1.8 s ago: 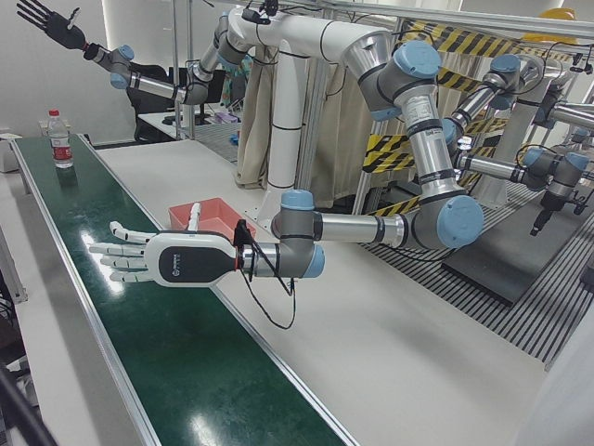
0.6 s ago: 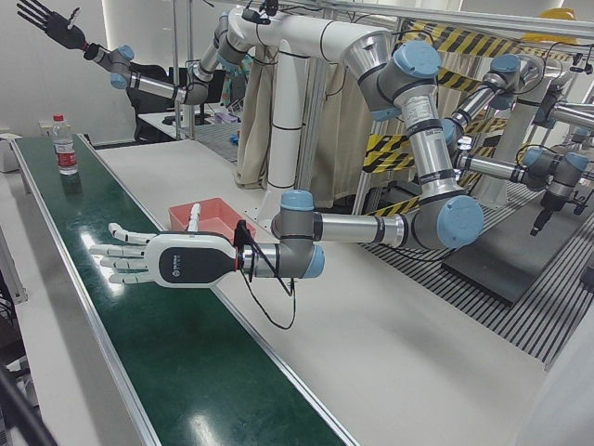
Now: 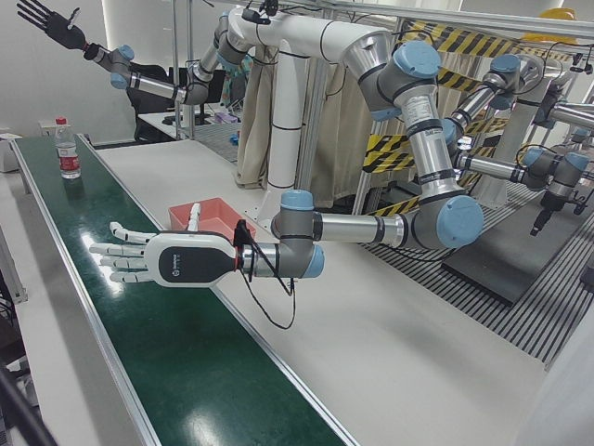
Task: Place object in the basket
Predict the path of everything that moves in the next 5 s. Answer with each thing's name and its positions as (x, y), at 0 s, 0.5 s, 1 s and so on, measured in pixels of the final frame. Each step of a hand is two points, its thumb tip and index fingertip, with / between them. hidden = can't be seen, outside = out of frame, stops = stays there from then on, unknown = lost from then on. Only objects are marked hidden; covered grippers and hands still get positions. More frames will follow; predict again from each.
clear water bottle with red cap: (67, 150) (69, 153) (71, 155) (74, 158) (76, 161) (78, 165) (81, 169) (83, 172) (86, 175) (89, 179) (91, 183)

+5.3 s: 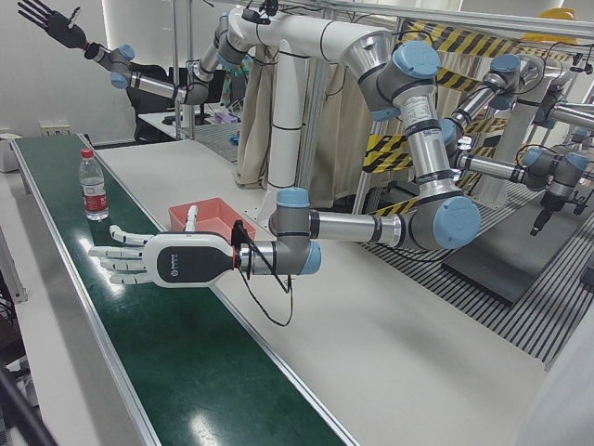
clear water bottle with red cap: (93, 186) (96, 191) (100, 196) (104, 200) (107, 205) (111, 211) (115, 216) (117, 220) (120, 223) (120, 222) (121, 214)
right robot hand: (194, 207)/(113, 229) (180, 198)/(99, 217) (166, 189)/(85, 205) (159, 192)/(82, 207) (156, 198)/(82, 213) (151, 196)/(77, 211) (147, 194)/(74, 209) (147, 193)/(78, 207) (147, 192)/(82, 204) (141, 193)/(89, 199) (136, 193)/(101, 188)

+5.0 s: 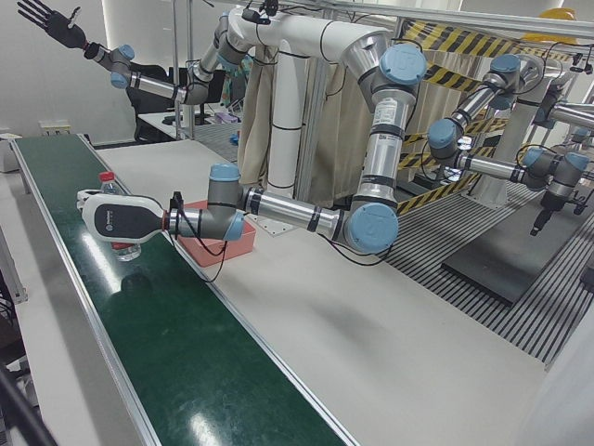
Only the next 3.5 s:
clear water bottle with red cap: (118, 217) (158, 178) (187, 158) (204, 161) (210, 159) (212, 170) (212, 197) (212, 224)
right robot hand: (133, 196)/(97, 191) (169, 155)/(140, 153) (196, 136)/(171, 135) (213, 141)/(188, 139) (226, 133)/(188, 137) (235, 127)/(189, 136) (240, 125)/(194, 136) (244, 123)/(198, 136)

